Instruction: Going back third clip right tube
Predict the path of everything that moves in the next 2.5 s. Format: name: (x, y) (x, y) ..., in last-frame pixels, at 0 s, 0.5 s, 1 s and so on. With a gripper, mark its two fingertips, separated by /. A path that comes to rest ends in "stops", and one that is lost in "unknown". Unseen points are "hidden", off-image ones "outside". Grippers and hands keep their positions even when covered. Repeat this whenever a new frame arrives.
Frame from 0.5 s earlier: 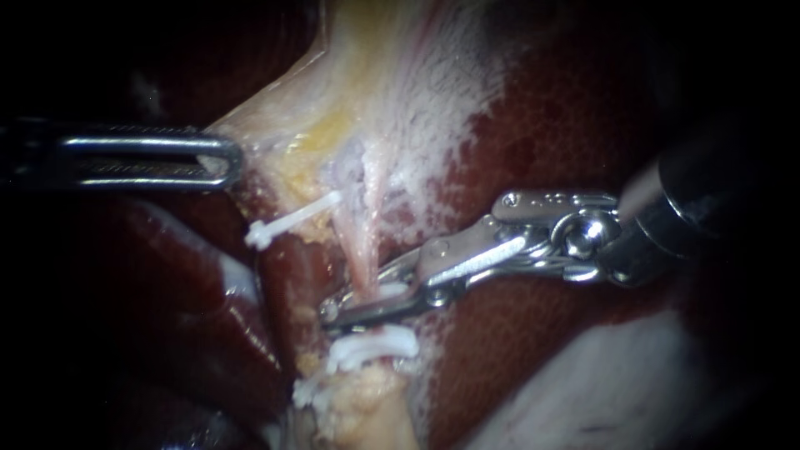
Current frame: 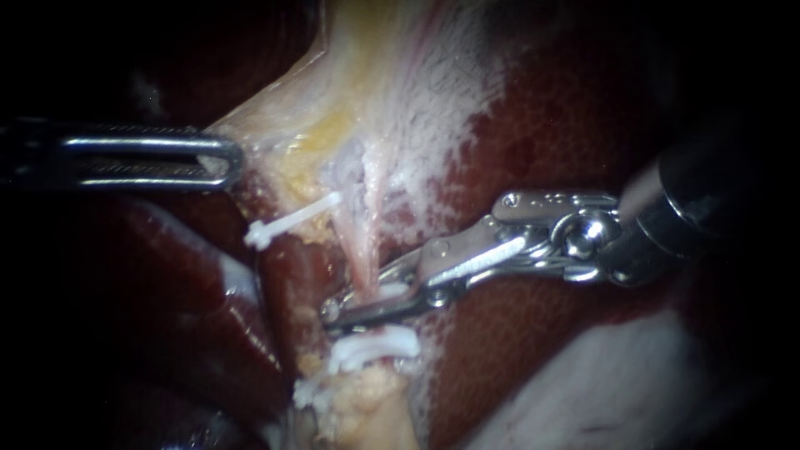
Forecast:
white surgical clip: (371, 299) (369, 290) (370, 289) (381, 287) (391, 284) (400, 283)
pale yellowish gallbladder: (330, 115) (329, 112) (329, 110) (342, 113) (356, 115) (366, 117)
left gripper: (241, 165)/(235, 153) (240, 164)/(234, 151) (240, 160)/(234, 148) (272, 170)/(265, 158) (304, 181)/(296, 168) (330, 189)/(321, 176)
right gripper: (322, 307)/(325, 328) (380, 252)/(379, 316) (421, 236)/(428, 312) (446, 230)/(454, 310) (470, 224)/(481, 307) (490, 219)/(502, 305)

